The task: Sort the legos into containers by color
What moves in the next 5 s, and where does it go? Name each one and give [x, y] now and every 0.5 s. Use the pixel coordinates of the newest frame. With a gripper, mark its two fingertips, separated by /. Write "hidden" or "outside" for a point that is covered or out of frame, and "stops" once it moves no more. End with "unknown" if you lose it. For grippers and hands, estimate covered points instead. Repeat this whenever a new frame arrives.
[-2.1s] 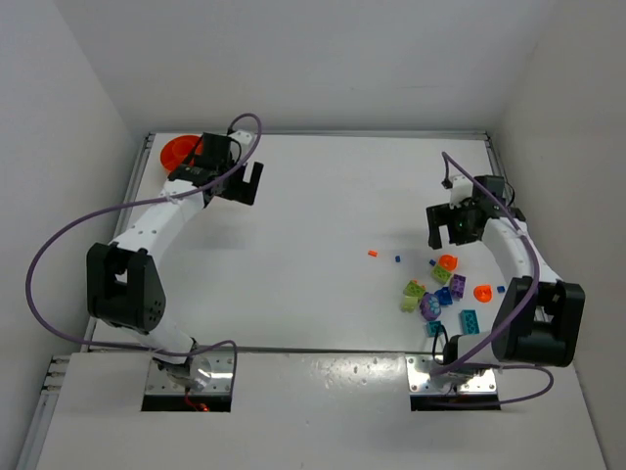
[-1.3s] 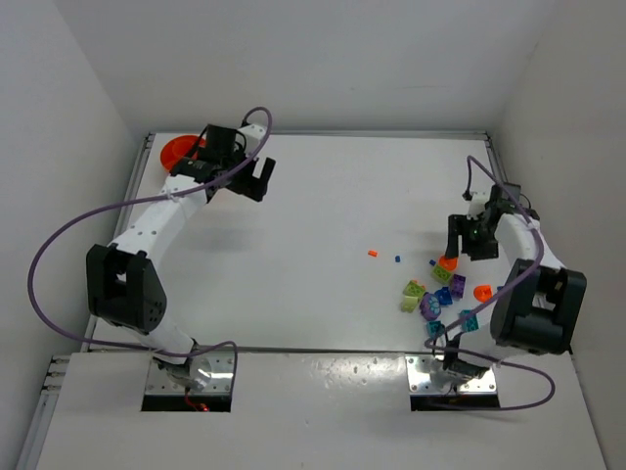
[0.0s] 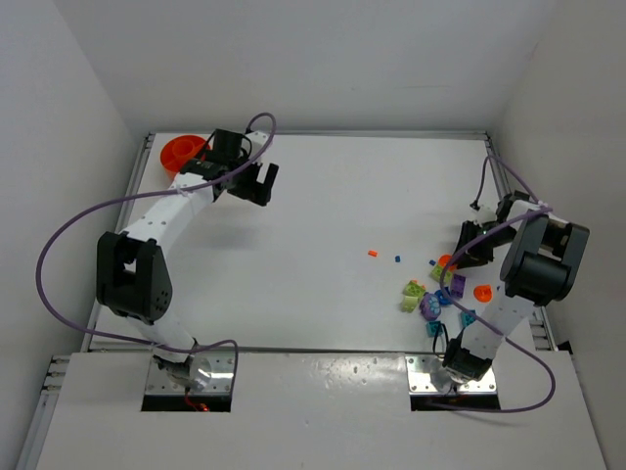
round orange lego piece: [447, 262] [446, 230] [402, 205] [367, 197] [350, 197] [294, 176] [165, 129] [185, 153] [201, 154] hidden hidden
robot's left gripper: [240, 185]/[268, 197] [245, 185]/[272, 197] [318, 188]/[335, 199] [352, 192]/[363, 199] [356, 195]/[357, 196] [287, 167]/[288, 167] [160, 126]/[161, 126] [174, 148]/[176, 149] [199, 148]/[200, 148] [187, 141]/[189, 142] [190, 144]/[193, 145]
robot's right gripper: [450, 265]/[455, 267] [454, 244]/[454, 244] [399, 200]/[399, 200] [369, 197]/[369, 197] [365, 197]/[367, 197] [379, 197]/[392, 192] [400, 214]/[416, 209] [406, 218]/[422, 213] stops

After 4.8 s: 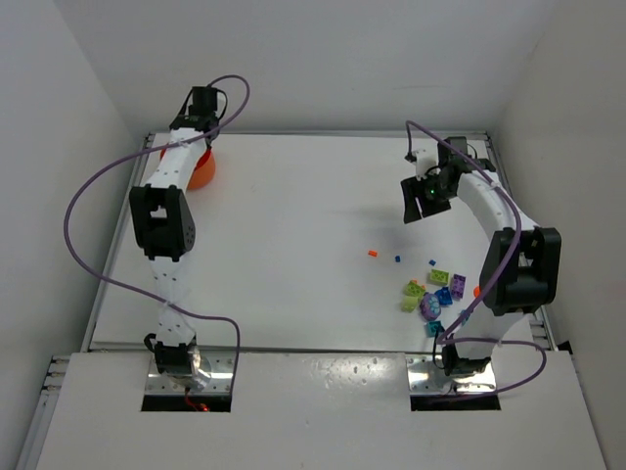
long teal lego brick: [468, 321] [468, 321] [468, 321] [468, 321] [468, 321] [468, 321] [472, 311] stops
robot's left gripper: [189, 141]/[191, 142] [185, 144]/[200, 150] [194, 137]/[212, 146] [244, 131]/[266, 142] [268, 128]/[291, 142] [287, 138]/[309, 155] [292, 143]/[314, 160] stops
robot's right gripper: [407, 221]/[422, 216] [407, 220]/[422, 215] [412, 231]/[424, 226] [463, 262]/[474, 258] [481, 288]/[500, 282] [469, 309]/[488, 305] [470, 305]/[490, 302] [470, 300]/[491, 297] [473, 299]/[490, 296] [472, 301]/[487, 297] [474, 300]/[484, 298]

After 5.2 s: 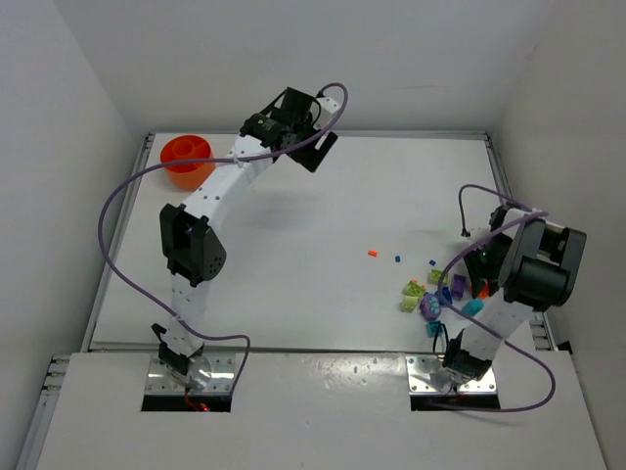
round orange lego piece: [482, 290] [464, 254] [439, 214] [439, 214] [439, 214] [439, 214] [439, 214] [425, 212] [387, 209] [361, 205] [346, 201]
robot's left gripper: [294, 145]/[316, 163] [293, 148]/[315, 166] [285, 157]/[307, 172] [282, 158]/[304, 173] [271, 163]/[294, 176] [261, 157]/[285, 169] [259, 160]/[282, 172] [265, 166]/[287, 176] [292, 176]/[309, 181] [333, 198]/[342, 195] [338, 200]/[342, 195]
robot's right gripper: [474, 296]/[485, 295] [459, 257]/[469, 255] [420, 228]/[422, 227] [421, 221]/[440, 215] [429, 206]/[452, 201] [427, 218]/[449, 214] [434, 218]/[445, 216] [418, 221]/[428, 219] [386, 217]/[392, 215] [360, 208]/[367, 204] [347, 207]/[353, 202]

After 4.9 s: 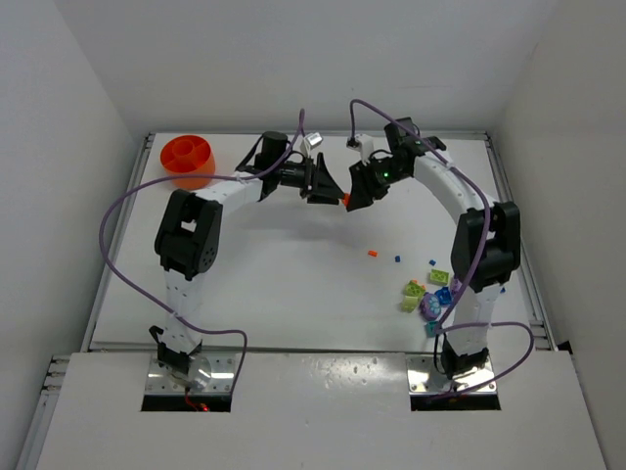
round orange lego piece: [347, 201] [343, 201] [295, 175] [217, 124] [208, 140] [205, 145] [202, 148] hidden hidden hidden hidden
robot's left gripper: [337, 200]/[343, 195] [339, 198]/[340, 197] [304, 188]/[304, 188] [215, 126]/[215, 126] [210, 143]/[210, 143] [208, 145]/[208, 145] [204, 151]/[206, 151] [195, 149]/[203, 150] [238, 129]/[254, 141] [237, 162]/[253, 166] [238, 167]/[254, 170]
robot's right gripper: [349, 208]/[355, 203] [345, 209]/[351, 203] [356, 207]/[371, 192] [368, 216]/[384, 203] [367, 216]/[383, 204] [367, 216]/[384, 204] [367, 215]/[384, 203] [368, 215]/[384, 203] [402, 257]/[413, 245] [381, 257]/[388, 245] [370, 256]/[375, 245]

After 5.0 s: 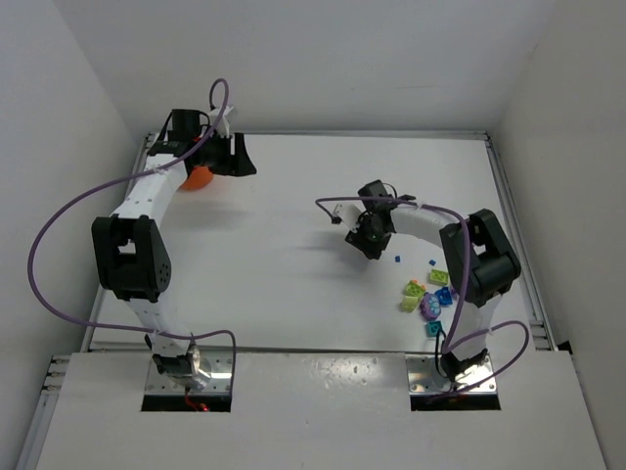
small orange lego brick: hidden hidden hidden hidden [318, 209] [316, 227] [316, 234] [316, 238] [313, 238] hidden hidden
robot's left gripper: [238, 167]/[254, 170] [236, 166]/[251, 168] [236, 166]/[251, 168] [244, 182]/[259, 183] [271, 187]/[280, 197] [308, 219]/[304, 241] [306, 224]/[301, 244] [311, 218]/[308, 235] [316, 230]/[312, 244] [315, 235]/[312, 244] [314, 237]/[313, 239]
robot's right gripper: [370, 256]/[374, 246] [371, 254]/[375, 246] [374, 256]/[376, 251] [359, 237]/[360, 237] [320, 218]/[321, 217] [320, 228]/[320, 228] [318, 236]/[318, 236] stops

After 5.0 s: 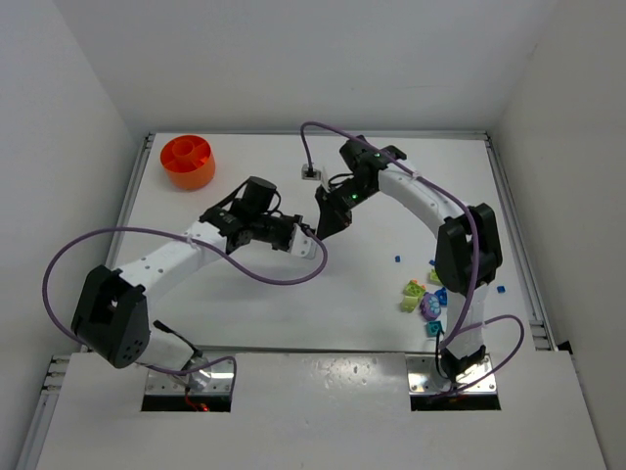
square pale green lego brick: [409, 304] [409, 304] [409, 304] [409, 304] [409, 304] [409, 304] [409, 304] [409, 304] [409, 304] [406, 304] [393, 306]
oval purple patterned lego piece: [430, 306] [430, 306] [430, 306] [430, 306] [430, 306] [430, 306] [430, 306] [430, 306] [430, 306] [422, 308] [412, 308]
blue lego brick: [443, 296] [443, 296] [443, 296] [443, 296] [443, 296] [443, 296] [443, 296] [443, 296] [443, 296] hidden [420, 277]
tiny orange lego piece: [423, 287] [423, 287] [423, 287] [423, 287] [423, 287] [423, 287] [423, 287] [423, 287] hidden hidden [407, 271]
robot's left gripper: [314, 237]/[313, 239] [313, 234]/[313, 236] [271, 194]/[272, 195] [207, 137]/[208, 138] [202, 148]/[203, 149] [199, 147]/[207, 152] [232, 140]/[244, 150] [256, 162]/[266, 172] [254, 158]/[264, 168] [251, 157]/[262, 166] [249, 156]/[261, 164]
robot's right gripper: [317, 239]/[317, 238] [316, 242]/[317, 234] [344, 228]/[352, 218] [376, 227]/[387, 217] [378, 226]/[389, 216] [385, 228]/[397, 218] [422, 271]/[428, 262] [448, 296]/[449, 294] [450, 306]/[451, 305] [436, 306]/[438, 299] [391, 280]/[395, 269]

